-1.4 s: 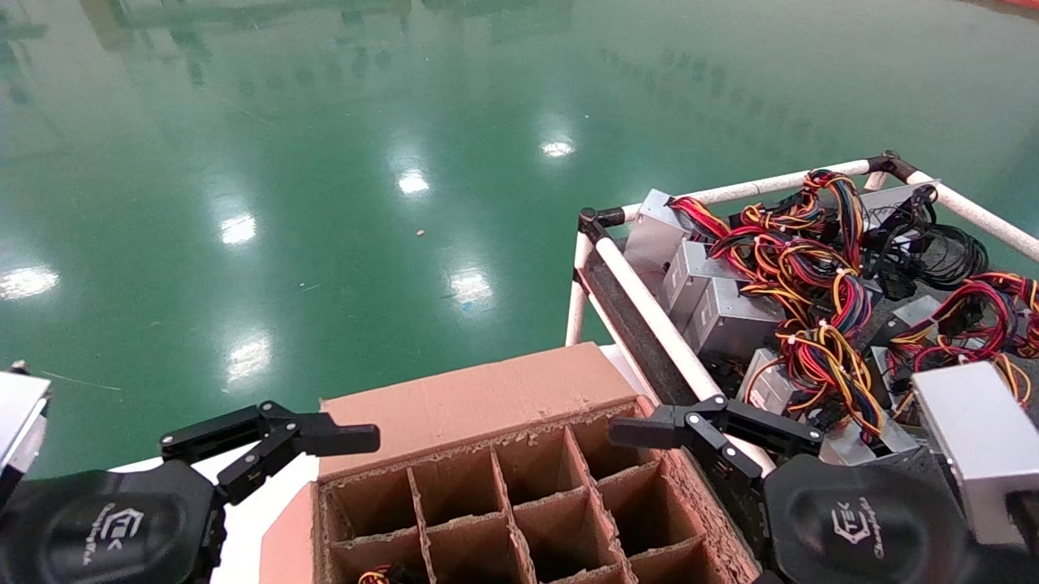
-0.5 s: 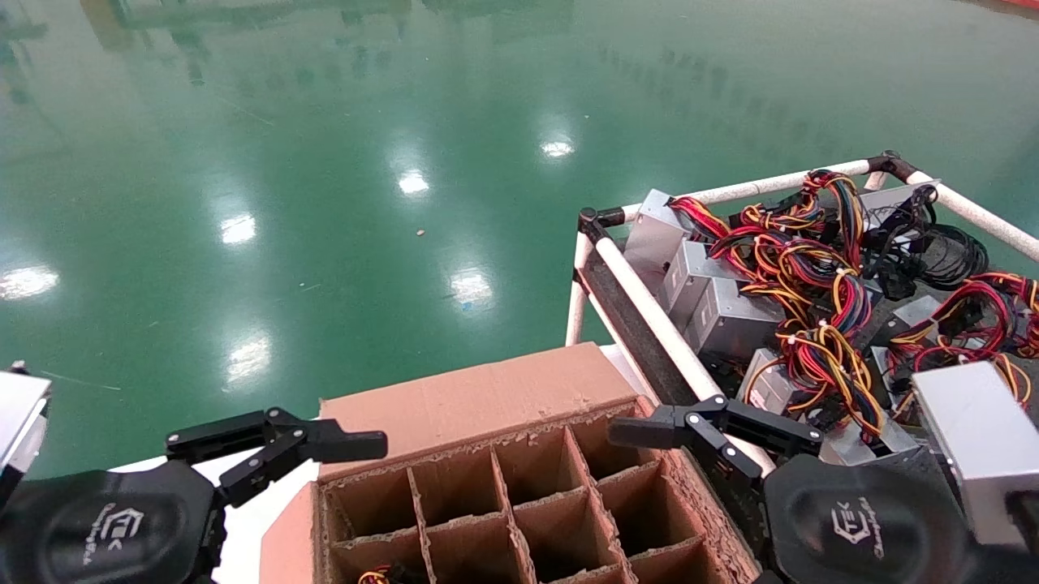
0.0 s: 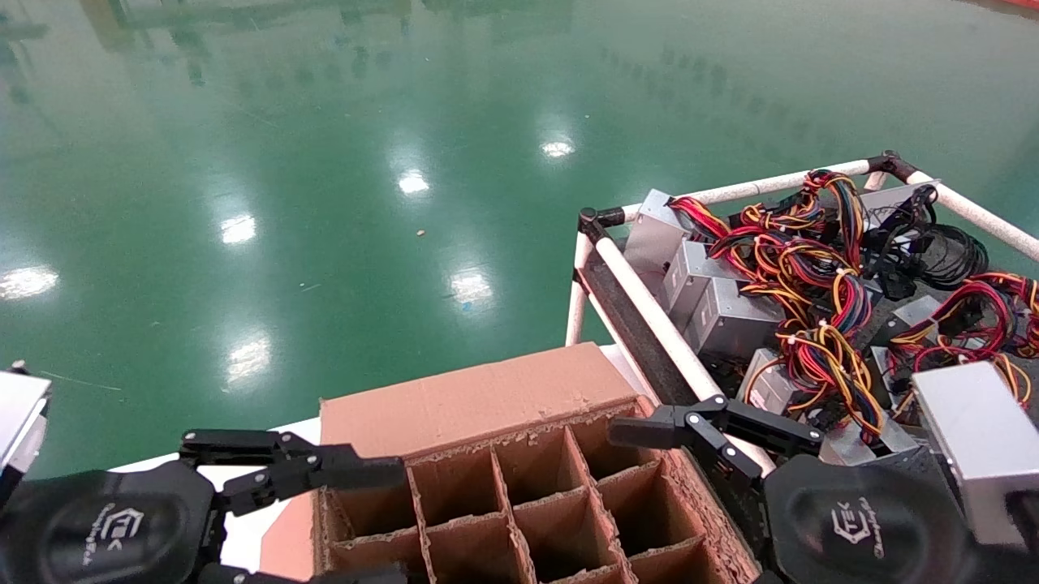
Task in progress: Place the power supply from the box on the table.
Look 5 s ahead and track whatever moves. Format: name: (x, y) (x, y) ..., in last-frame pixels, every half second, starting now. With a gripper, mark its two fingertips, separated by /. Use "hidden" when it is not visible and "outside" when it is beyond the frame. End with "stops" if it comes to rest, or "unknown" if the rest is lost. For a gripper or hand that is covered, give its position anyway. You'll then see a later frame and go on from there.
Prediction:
robot's left gripper: outside/(315, 478) (320, 546)/(323, 506) (323, 530)/(323, 520) (321, 540)/(323, 510) (309, 576)/(317, 483) outside/(304, 462) outside/(299, 456) stops
robot's right gripper: outside/(609, 474) outside/(609, 474) outside/(608, 475) outside/(567, 493) outside/(485, 550) outside/(415, 582) outside/(391, 563) outside/(388, 576) outside outside/(381, 574) (361, 501)/(368, 495)

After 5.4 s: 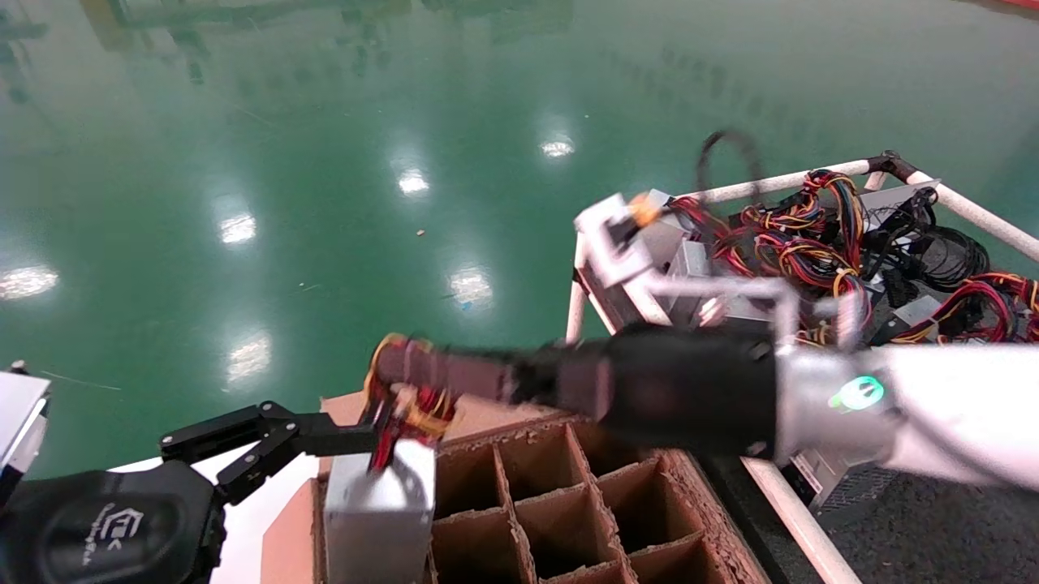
grey power supply with coloured wires: (383, 492) (620, 266) (827, 104) (949, 119) (1023, 164) (1023, 236) (1014, 284) (984, 310) (970, 324) (966, 331) (963, 336)
robot's right gripper: (400, 372)/(407, 370) (618, 85)/(622, 90) outside outside outside outside outside outside (1033, 252)/outside (1035, 250)/outside outside

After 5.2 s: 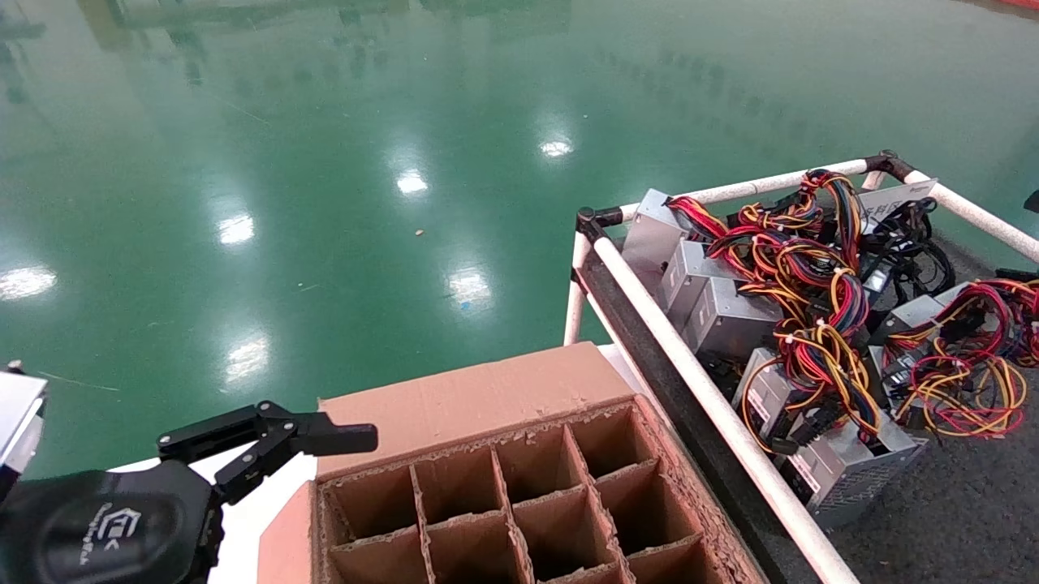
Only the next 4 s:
robot's right gripper: (1037, 215)/outside (979, 199)/(1034, 208) (865, 217)/(914, 202) (743, 299)/(779, 254) (637, 494)/(653, 387) outside/(597, 505) outside/(606, 484) outside/(609, 476) outside/(610, 473)

